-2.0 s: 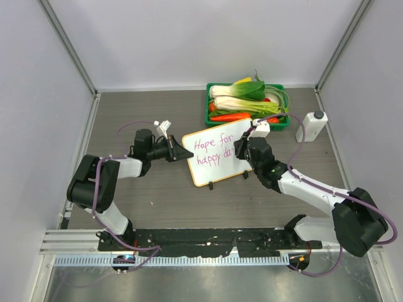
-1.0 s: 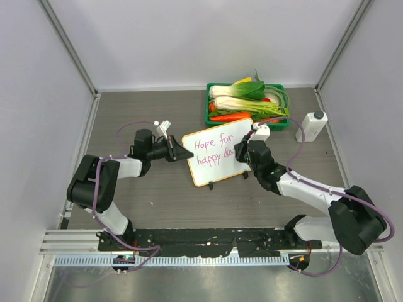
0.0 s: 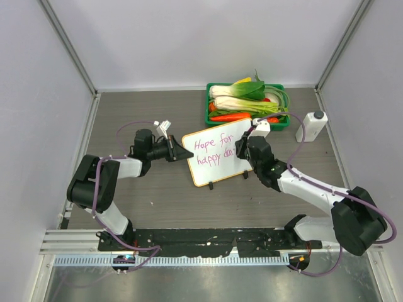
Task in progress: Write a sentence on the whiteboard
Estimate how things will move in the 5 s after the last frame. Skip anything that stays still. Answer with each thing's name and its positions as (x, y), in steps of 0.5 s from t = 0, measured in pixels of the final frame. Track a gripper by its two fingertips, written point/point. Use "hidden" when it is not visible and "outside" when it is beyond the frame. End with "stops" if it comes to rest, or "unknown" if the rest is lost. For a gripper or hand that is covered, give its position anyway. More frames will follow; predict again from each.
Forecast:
magenta marker pen: (243, 139) (243, 140) (243, 142) (245, 148) (248, 152) (251, 145) (250, 142) (249, 139) (248, 136) (246, 134) (246, 133)
robot's right gripper: (238, 143)/(240, 143) (237, 142)/(240, 143) (238, 146)/(241, 146) (238, 152)/(240, 153) (238, 157)/(240, 157) (242, 153)/(244, 153) (241, 148)/(243, 148) (240, 148)/(243, 148) (241, 143)/(243, 143) (240, 139)/(242, 139) (240, 137)/(242, 137)

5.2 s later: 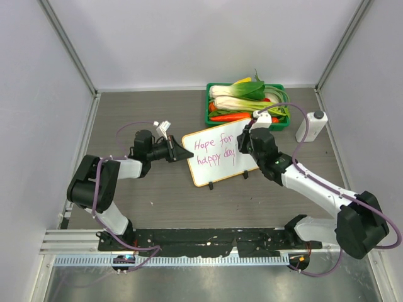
robot's right gripper: (239, 138)/(242, 138) (239, 139)/(242, 140) (240, 142)/(243, 142) (241, 141)/(243, 141) (239, 141)/(241, 141) (239, 142)/(241, 142) (240, 143)/(242, 143) (241, 145)/(244, 145) (240, 147)/(243, 148) (238, 148)/(240, 148) (242, 143)/(244, 143)

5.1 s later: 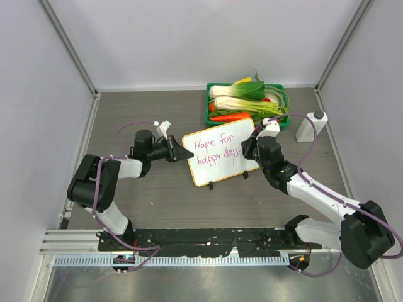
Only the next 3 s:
magenta marker pen: (251, 137) (253, 138) (255, 140) (258, 140) (260, 152) (259, 179) (253, 185)
robot's left gripper: (192, 155)/(192, 155) (192, 155)/(192, 155) (192, 155)/(192, 155) (185, 160)/(193, 159) (174, 155)/(187, 154) (168, 142)/(182, 139) (165, 141)/(179, 137)
robot's right gripper: (243, 143)/(246, 143) (245, 147)/(248, 147) (246, 147)/(249, 147) (250, 143)/(253, 144) (251, 160)/(253, 160) (250, 188)/(252, 189) (242, 191)/(256, 196)

